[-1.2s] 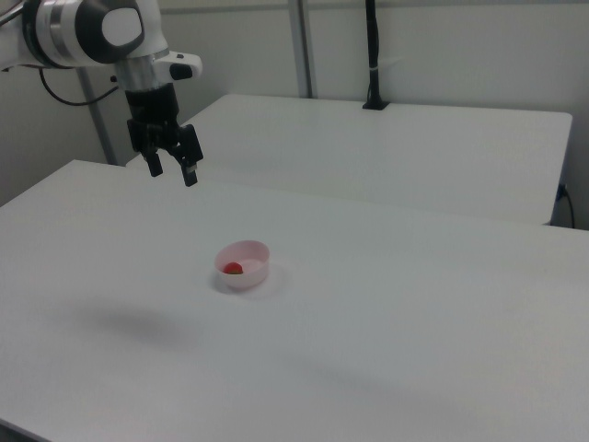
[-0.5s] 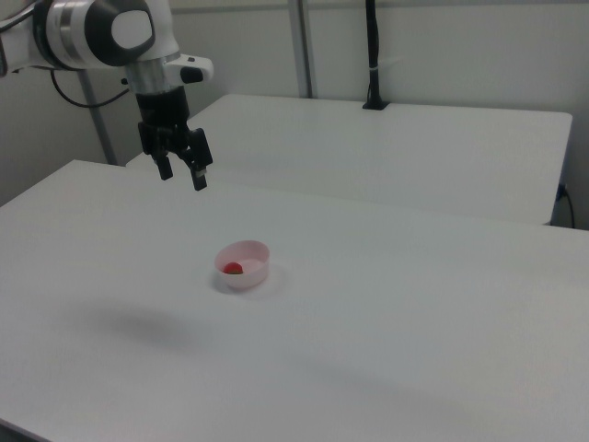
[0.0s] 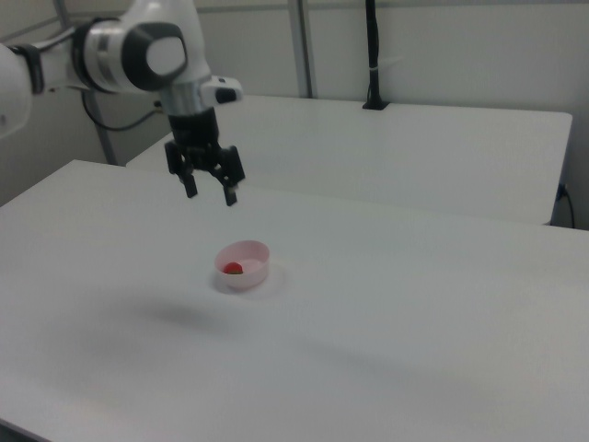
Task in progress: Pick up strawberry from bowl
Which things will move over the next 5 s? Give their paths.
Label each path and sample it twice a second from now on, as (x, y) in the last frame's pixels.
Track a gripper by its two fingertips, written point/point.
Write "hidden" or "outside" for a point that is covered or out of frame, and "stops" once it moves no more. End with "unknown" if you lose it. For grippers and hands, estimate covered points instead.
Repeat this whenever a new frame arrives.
red strawberry: (233, 271) (233, 271) (233, 271) (233, 271) (234, 271) (235, 271) (236, 271) (237, 271) (238, 272) (248, 270) (261, 267)
gripper: (231, 204)/(196, 197) (261, 253)/(229, 246) (257, 261)/(230, 255) (254, 266)/(230, 260) (250, 274)/(226, 268) (246, 277)/(230, 273) (241, 259)/(233, 257) (249, 266)/(223, 259) (252, 274)/(229, 266) (249, 281)/(232, 275) (244, 258)/(231, 254)

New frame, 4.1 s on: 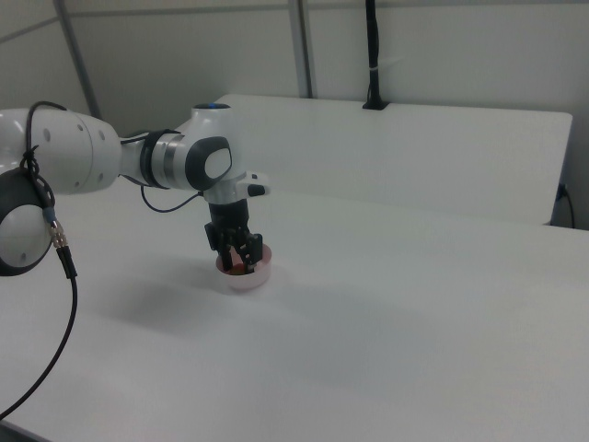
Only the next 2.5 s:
red strawberry: (238, 272) (251, 269) (265, 266) (278, 268) (295, 289) (312, 308)
gripper: (251, 277)/(230, 270) (248, 278)/(234, 273) (246, 254)/(232, 249) (292, 285)/(277, 280) (321, 306)/(294, 298) (287, 232)/(252, 226)

